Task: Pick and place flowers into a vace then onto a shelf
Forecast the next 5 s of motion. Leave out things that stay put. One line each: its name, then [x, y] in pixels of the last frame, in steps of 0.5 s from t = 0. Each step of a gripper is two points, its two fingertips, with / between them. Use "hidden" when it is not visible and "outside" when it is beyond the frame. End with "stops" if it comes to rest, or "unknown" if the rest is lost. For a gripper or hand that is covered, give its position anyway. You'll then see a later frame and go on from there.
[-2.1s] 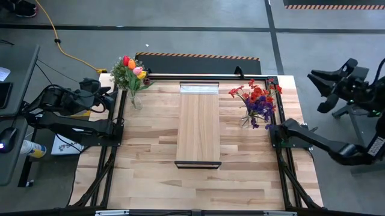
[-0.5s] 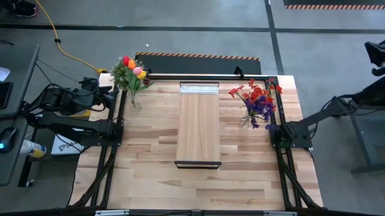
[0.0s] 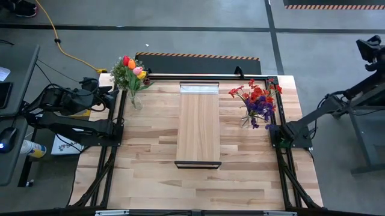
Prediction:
robot's right gripper: [357, 38]/[357, 38] [332, 54]/[332, 53] [317, 68]/[317, 67] [306, 85]/[306, 85] [302, 99]/[301, 98] [286, 114]/[286, 112] [278, 122]/[278, 119] [277, 122]/[277, 118] [276, 122]/[276, 116] [270, 126]/[270, 120] [263, 127]/[263, 122]

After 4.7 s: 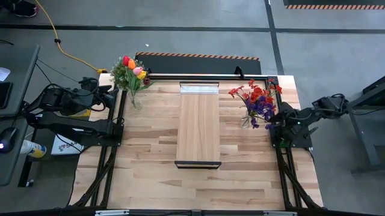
robot's right gripper: [267, 127]/[267, 122] [260, 127]/[261, 123] [256, 126]/[259, 122] [249, 129]/[254, 125] [246, 130]/[252, 126] [246, 134]/[252, 129] [248, 135]/[254, 131] [244, 138]/[251, 135] [244, 135]/[250, 132] [243, 132]/[249, 129] [242, 126]/[249, 124]

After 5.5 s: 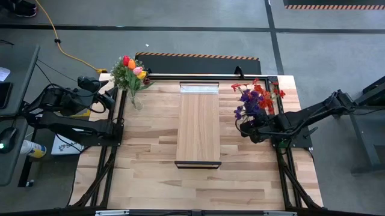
robot's right gripper: [243, 123]/[250, 121] [242, 129]/[250, 126] [240, 132]/[248, 129] [234, 130]/[241, 127] [233, 124]/[241, 122] [234, 118]/[241, 116] [235, 116]/[241, 114] [235, 114]/[238, 113] [235, 113]/[235, 113] [234, 113]/[234, 113] [232, 113]/[232, 113]

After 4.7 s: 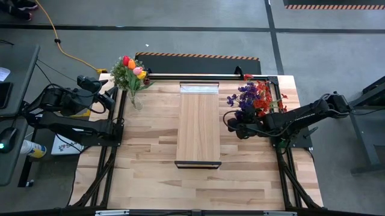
robot's right gripper: [234, 114]/[234, 114] [232, 114]/[232, 114] [230, 120]/[230, 120] [231, 129]/[231, 129] [231, 133]/[233, 132] [235, 147]/[243, 144] [241, 151]/[249, 148] [242, 155]/[249, 150] [233, 152]/[242, 146] [228, 139]/[239, 134] [237, 132]/[248, 128]

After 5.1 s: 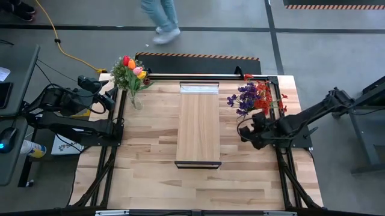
glass vase with red and purple flowers: [253, 100] [253, 100] [253, 100] [253, 99] [252, 99] [252, 98] [251, 98] [251, 98] [251, 97] [249, 96] [246, 96]
robot's right gripper: [239, 129]/[250, 125] [241, 120]/[252, 117] [241, 117]/[253, 114] [236, 115]/[248, 112] [236, 110]/[249, 107] [236, 110]/[249, 107] [236, 110]/[248, 106] [235, 111]/[247, 106] [236, 110]/[248, 106] [236, 110]/[245, 107] [237, 108]/[243, 106]

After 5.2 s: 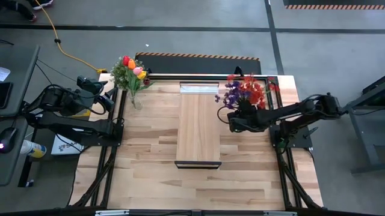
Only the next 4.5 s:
glass vase with red and purple flowers: [244, 96] [262, 83] [265, 76] [256, 73] [227, 74] [214, 77] [209, 71] [203, 72] stops
robot's right gripper: [237, 107]/[243, 105] [244, 94]/[250, 93] [240, 83]/[246, 81] [226, 84]/[231, 80] [207, 91]/[212, 85] [199, 96]/[204, 91] [198, 90]/[203, 85] [195, 90]/[200, 85] stops

